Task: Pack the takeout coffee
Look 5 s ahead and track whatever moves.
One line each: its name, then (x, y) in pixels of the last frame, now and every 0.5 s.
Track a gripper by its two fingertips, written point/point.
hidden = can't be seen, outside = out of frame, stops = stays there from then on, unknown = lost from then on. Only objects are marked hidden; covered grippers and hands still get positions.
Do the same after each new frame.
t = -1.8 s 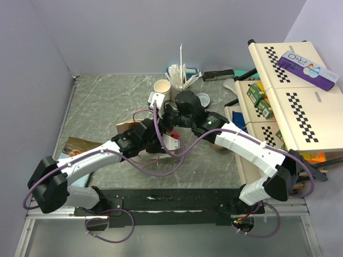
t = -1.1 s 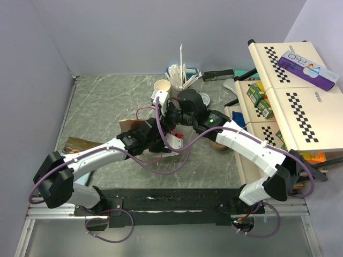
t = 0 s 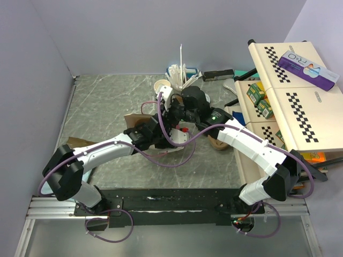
brown paper bag with pink handles: (154, 134) (151, 138) (151, 140) (152, 141) (152, 141) (151, 141) (150, 142) (150, 142) (149, 141) (148, 140) (148, 137)
robot's left gripper: (165, 124)/(166, 139) (162, 127)/(165, 146) (161, 128)/(164, 147) (160, 131)/(164, 150) (159, 131)/(163, 150) (159, 133)/(162, 151) (159, 134)/(163, 153) (159, 137)/(163, 156) (159, 136)/(163, 155) (159, 134)/(163, 152) (157, 130)/(162, 145)
robot's right gripper: (158, 116)/(158, 116) (154, 118)/(154, 118) (154, 119)/(154, 119) (154, 120)/(154, 120) (154, 120)/(154, 120) (153, 119)/(153, 119) (153, 117)/(153, 117) (153, 119)/(153, 119) (151, 117)/(151, 117) (148, 113)/(148, 113) (152, 109)/(152, 109)

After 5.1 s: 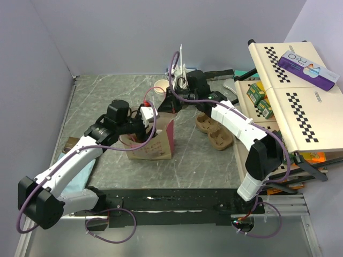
robot's left gripper: (154, 122)/(160, 136) (156, 118)/(161, 131) (156, 108)/(163, 121) (156, 101)/(163, 113) (155, 95)/(163, 110) (146, 77)/(161, 96) (116, 63)/(136, 77) (108, 66)/(129, 77) (108, 68)/(129, 79) (110, 70)/(130, 81) (110, 71)/(130, 81)
robot's right gripper: (158, 110)/(158, 110) (158, 113)/(158, 113) (158, 113)/(160, 111) (157, 113)/(163, 109) (158, 111)/(167, 104) (163, 101)/(174, 92) (183, 90)/(197, 81) (184, 85)/(190, 77) (180, 89)/(183, 82) (181, 85)/(181, 85) (185, 76)/(185, 76)

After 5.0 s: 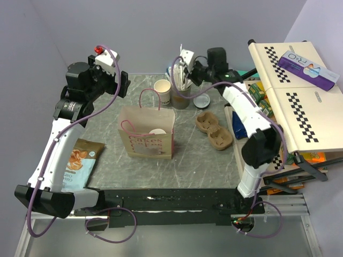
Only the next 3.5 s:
white wrapped straw: (181, 80) (183, 59) (159, 97) (148, 115) (140, 131) (143, 136) stops
robot's left gripper: (110, 71)/(130, 81) (105, 67)/(126, 76) (98, 68)/(120, 74) (95, 70)/(118, 76) (95, 71)/(117, 77) (99, 71)/(120, 77) (101, 72)/(121, 78) (98, 72)/(118, 77)
robot's right gripper: (185, 76)/(185, 76) (193, 49)/(193, 49) (173, 79)/(173, 79) (142, 107)/(142, 107) (135, 122)/(138, 108) (152, 94)/(163, 71) (183, 89)/(201, 75) (189, 85)/(208, 73)

